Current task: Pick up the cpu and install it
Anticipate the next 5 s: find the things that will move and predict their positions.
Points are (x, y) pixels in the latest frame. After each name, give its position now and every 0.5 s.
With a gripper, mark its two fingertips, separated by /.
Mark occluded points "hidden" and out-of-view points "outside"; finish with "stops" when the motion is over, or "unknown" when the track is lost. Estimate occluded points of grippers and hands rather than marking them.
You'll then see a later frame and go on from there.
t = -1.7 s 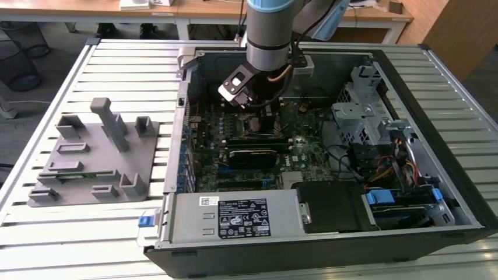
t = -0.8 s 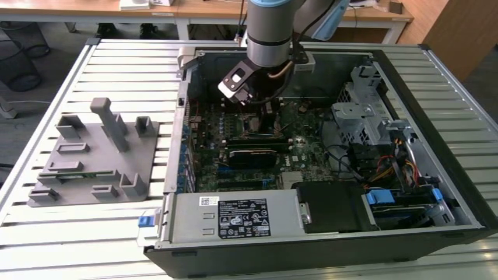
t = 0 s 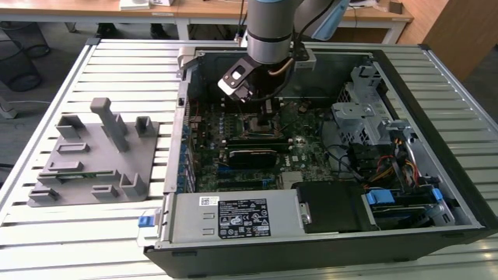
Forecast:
gripper: (263, 133)/(262, 126) (263, 129)/(262, 128) (263, 128)/(262, 128) (263, 128)/(263, 128) (263, 127)/(263, 127) (263, 127)/(263, 126) (263, 126)/(263, 126) (263, 126)/(263, 126) (263, 125)/(263, 125) stops

